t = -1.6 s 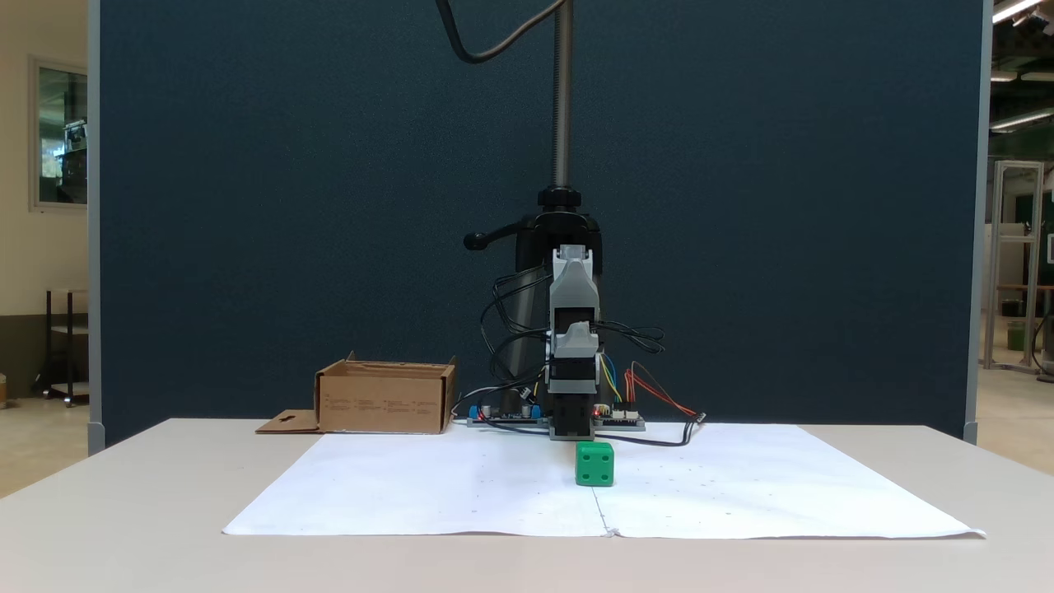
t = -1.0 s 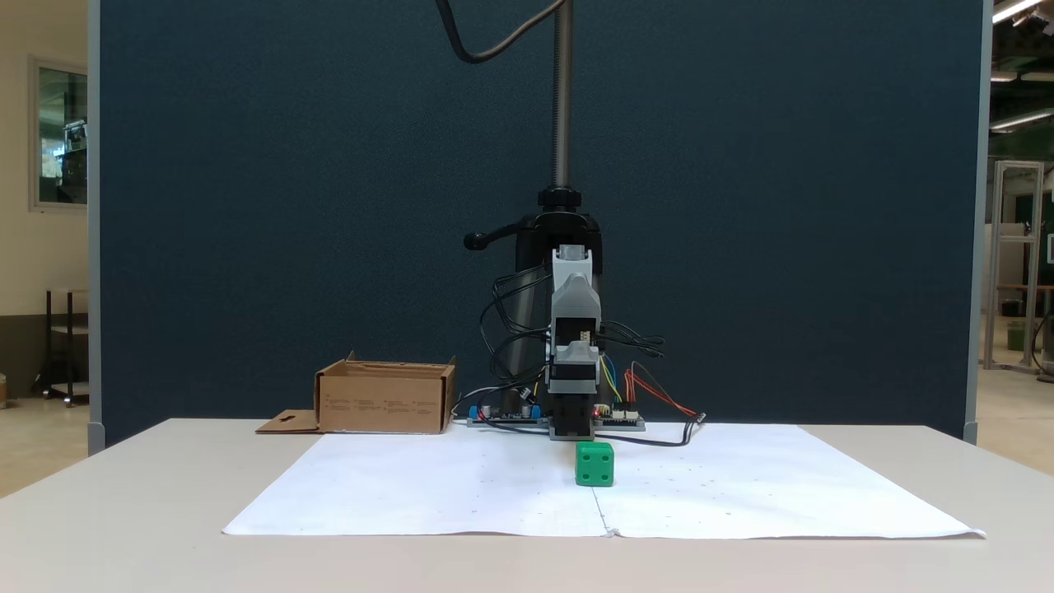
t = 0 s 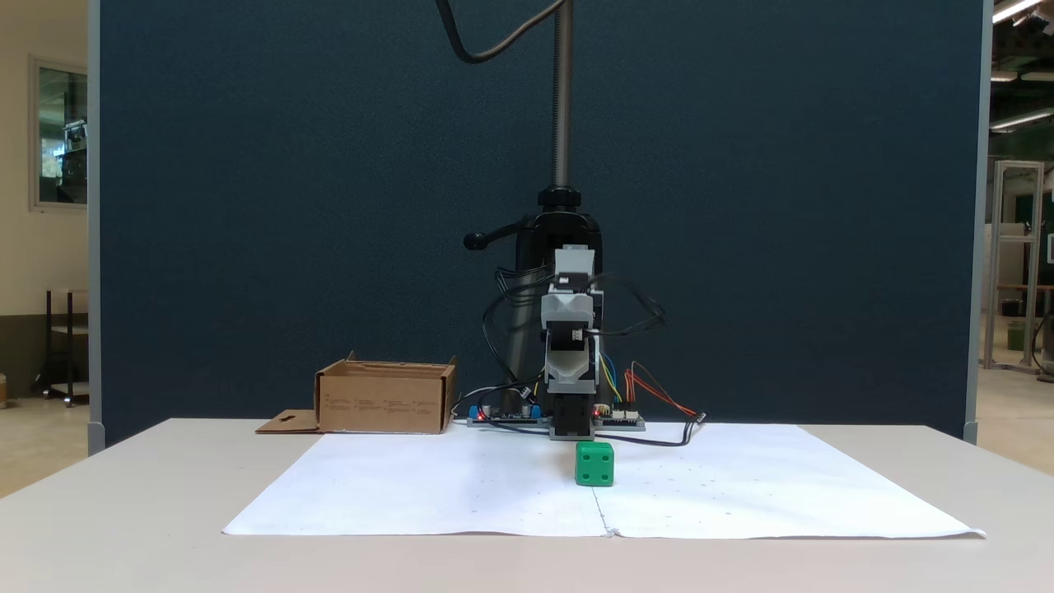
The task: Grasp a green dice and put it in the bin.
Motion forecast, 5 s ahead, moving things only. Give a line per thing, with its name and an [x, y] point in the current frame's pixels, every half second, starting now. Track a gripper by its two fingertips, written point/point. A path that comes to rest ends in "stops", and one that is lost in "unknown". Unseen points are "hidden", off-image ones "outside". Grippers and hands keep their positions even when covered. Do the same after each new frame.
gripper: [573, 253]/[574, 309] [586, 255]/[585, 305] [592, 299]/[589, 327] [581, 287]/[584, 315] [584, 295]/[588, 320] [586, 330]/[593, 346] [603, 359]/[607, 374] [597, 375]/[602, 391] [591, 397]/[597, 408] [591, 413]/[595, 422] [595, 418]/[596, 428]

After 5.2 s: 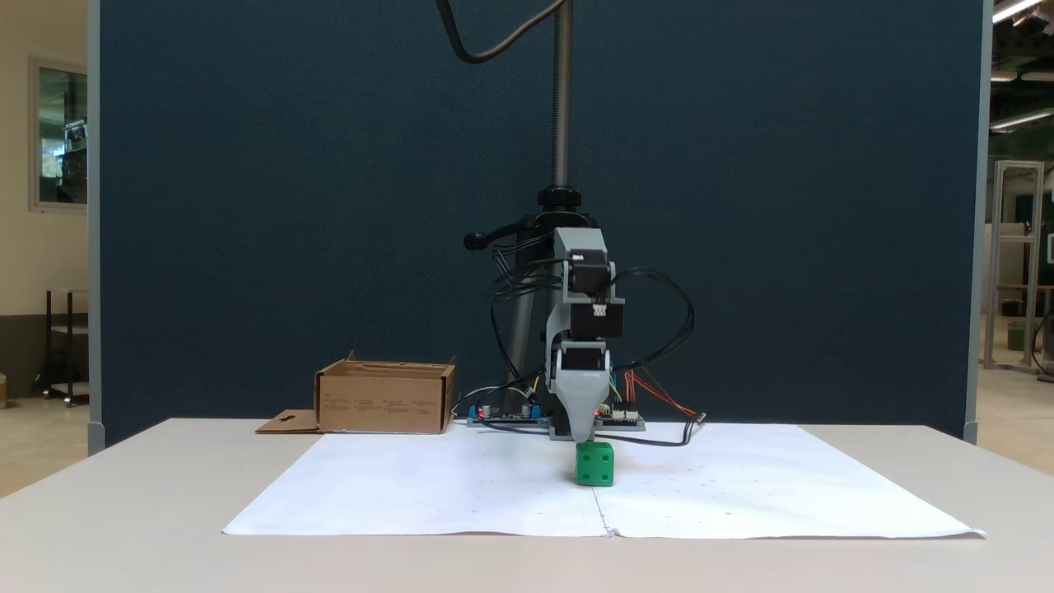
green dice: [595, 464] [595, 464] [595, 465] [595, 466] [594, 465] [593, 465] [592, 452] [593, 421] [578, 357] [472, 333] hidden
gripper: [596, 434]/[597, 440] [609, 463]/[607, 466] [608, 470]/[606, 475] [607, 476]/[606, 478] [607, 483]/[605, 484] [603, 491]/[602, 490] [597, 491]/[597, 492] [600, 428]/[600, 435] [596, 367]/[596, 374] [414, 336]/[432, 348] [333, 307]/[354, 319]

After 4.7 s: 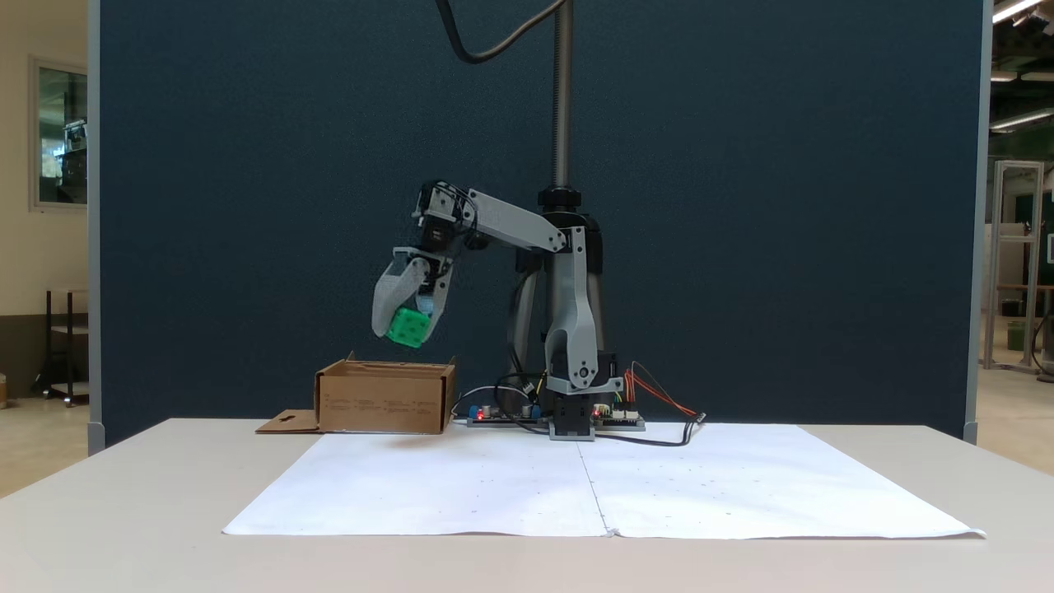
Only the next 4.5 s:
gripper: [346, 318]/[367, 330] [336, 320]/[356, 330] [323, 335]/[358, 348] [302, 299]/[340, 322] [420, 196]/[442, 246] [555, 310]/[560, 353] [578, 318]/[579, 367] [579, 316]/[580, 369] [581, 301]/[582, 354] [583, 243]/[585, 288]

